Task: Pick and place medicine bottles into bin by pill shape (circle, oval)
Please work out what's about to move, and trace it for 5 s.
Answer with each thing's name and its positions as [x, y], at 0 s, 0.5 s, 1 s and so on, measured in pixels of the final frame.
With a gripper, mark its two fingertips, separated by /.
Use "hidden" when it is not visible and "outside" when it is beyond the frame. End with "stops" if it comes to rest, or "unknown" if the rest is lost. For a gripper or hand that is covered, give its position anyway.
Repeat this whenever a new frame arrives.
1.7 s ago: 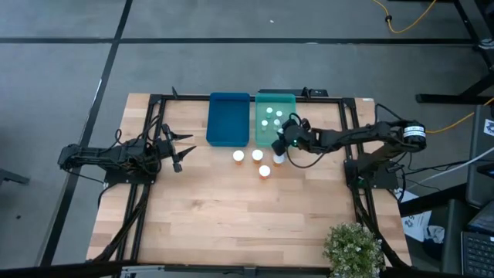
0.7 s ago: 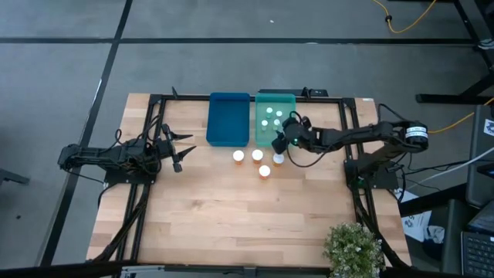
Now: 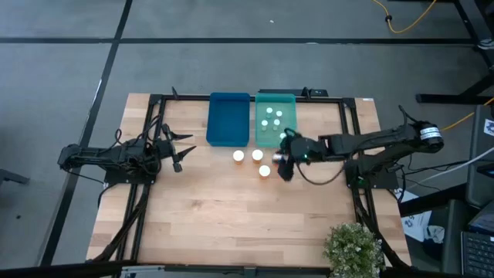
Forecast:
robot's left gripper: [193, 136]/[196, 145] [193, 136]/[196, 145] [193, 136]/[196, 145] [193, 136]/[196, 145] [192, 134]/[194, 143] [213, 144]/[214, 154] [229, 155]/[231, 165] [228, 158]/[233, 166] [222, 159]/[230, 170] [231, 157]/[239, 168] [235, 149]/[244, 159]
robot's right gripper: [273, 159]/[277, 152] [282, 182]/[284, 173] [291, 186]/[289, 177] [302, 167]/[301, 159] [306, 163]/[307, 154] stops

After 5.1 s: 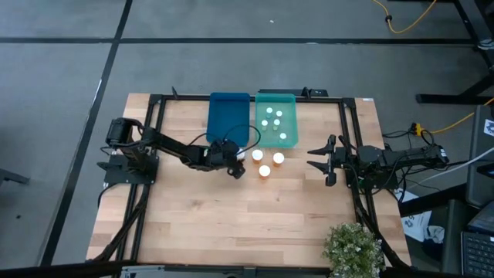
orange bottle with white cap: [240, 157] [240, 157] [236, 142] [229, 118] [227, 107] [229, 110] hidden [229, 111] stops
robot's left gripper: [235, 149]/[244, 159] [239, 151]/[247, 160] [244, 153]/[249, 158] [228, 106]/[235, 111] [227, 104]/[233, 108] [227, 104]/[235, 111] [241, 101]/[247, 109] [251, 156]/[253, 169] [247, 155]/[252, 165] [252, 150]/[258, 160] [261, 153]/[266, 163]

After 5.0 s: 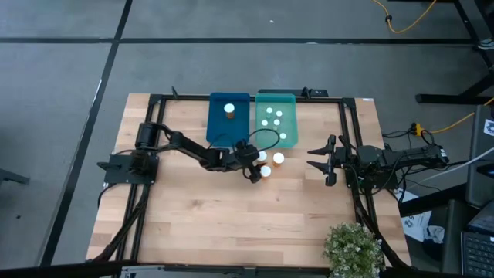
orange bottle with white cap: [261, 158] [262, 159] [244, 131] [233, 120] [226, 120] [224, 121] stops
robot's left gripper: [261, 153]/[266, 163] [264, 154]/[268, 163] [245, 123]/[250, 131] [233, 114]/[238, 120] [223, 115]/[228, 121] [222, 114]/[230, 123] [240, 114]/[247, 125] [253, 143]/[258, 158] [256, 167]/[258, 182] [254, 169]/[257, 183] [270, 169]/[272, 183]

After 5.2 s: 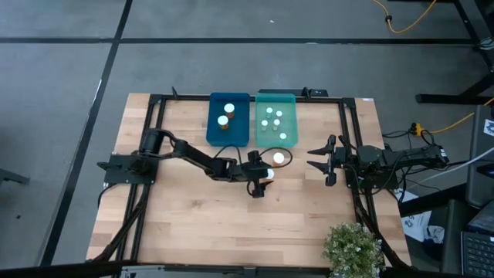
orange bottle with white cap: [268, 175] [268, 174] [255, 138] [249, 131] [243, 124] [239, 119] stops
robot's left gripper: [270, 166]/[273, 180] [271, 168]/[272, 177] [257, 131]/[260, 139] [242, 117]/[244, 124] [239, 116]/[242, 123] [241, 115]/[245, 122] [239, 113]/[244, 121] [254, 114]/[258, 124] [266, 152]/[269, 163] [271, 157]/[274, 167] [277, 152]/[280, 162]

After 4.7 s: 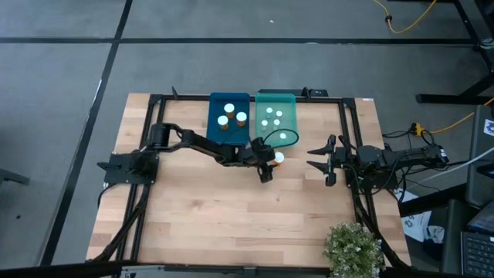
orange bottle with white cap: [278, 160] [280, 160] [280, 160] [282, 159] [255, 139] [235, 125] [238, 127] stops
robot's left gripper: [274, 155]/[277, 165] [279, 153]/[282, 163] [280, 153]/[282, 164] [283, 153]/[284, 163] [254, 133]/[257, 142] [233, 120]/[238, 128] [235, 122]/[240, 129] [235, 123]/[241, 133] [230, 113]/[236, 124] [202, 127]/[206, 139] [196, 132]/[200, 143]

